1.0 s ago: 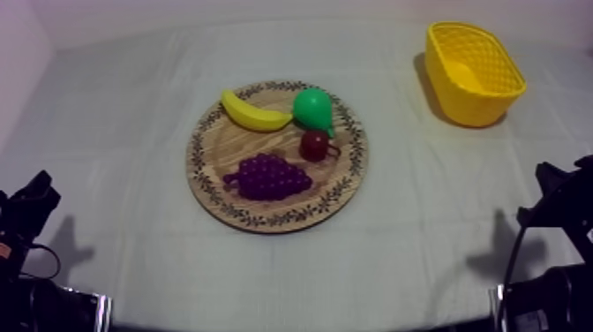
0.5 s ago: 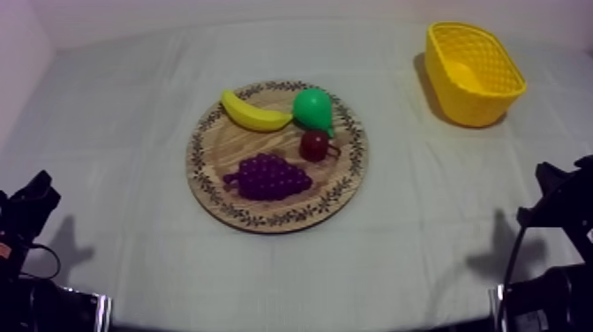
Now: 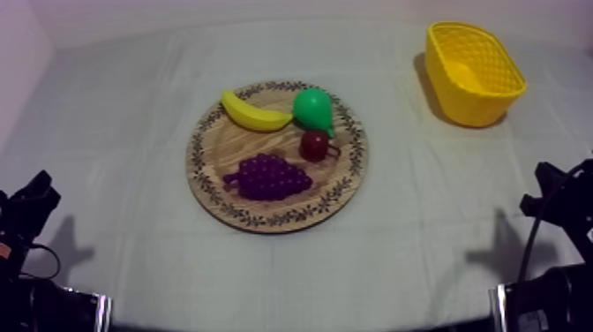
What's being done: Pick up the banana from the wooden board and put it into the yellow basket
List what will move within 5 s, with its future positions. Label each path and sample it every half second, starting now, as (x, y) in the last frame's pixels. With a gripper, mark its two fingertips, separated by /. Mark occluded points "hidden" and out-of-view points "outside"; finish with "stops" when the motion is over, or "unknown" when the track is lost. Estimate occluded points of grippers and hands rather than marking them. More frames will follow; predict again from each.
robot's right gripper: (541, 167)/(541, 167) (529, 161)/(529, 160) (489, 81)/(489, 80) (376, 18)/(377, 17) (286, 18)/(287, 18) (267, 79)/(268, 78) (267, 97)/(280, 72) (263, 106)/(277, 75) (248, 123)/(261, 95) (250, 135)/(261, 110) (254, 128)/(262, 108)

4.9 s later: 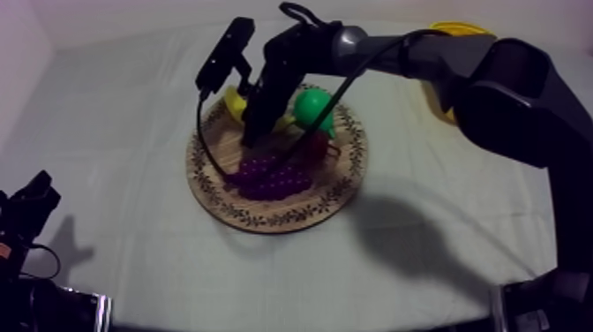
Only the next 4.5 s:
yellow banana: (257, 114) (275, 75) (344, 29) (455, 21) (500, 43) (487, 80) (467, 76) stops
green pear: (314, 110) (300, 114) (294, 133) (293, 136) (289, 132) (295, 138) stops
dark red cherry: (316, 146) (316, 148) (317, 158) (316, 160) (314, 152) (319, 162) stops
robot's right gripper: (253, 129)/(262, 110) (262, 98)/(271, 79) (340, 32)/(353, 15) (450, 30)/(463, 18) (492, 50)/(505, 40) (485, 73)/(499, 62) (494, 62)/(497, 59) (532, 59)/(533, 58) (544, 128)/(545, 128) (544, 164)/(545, 163)

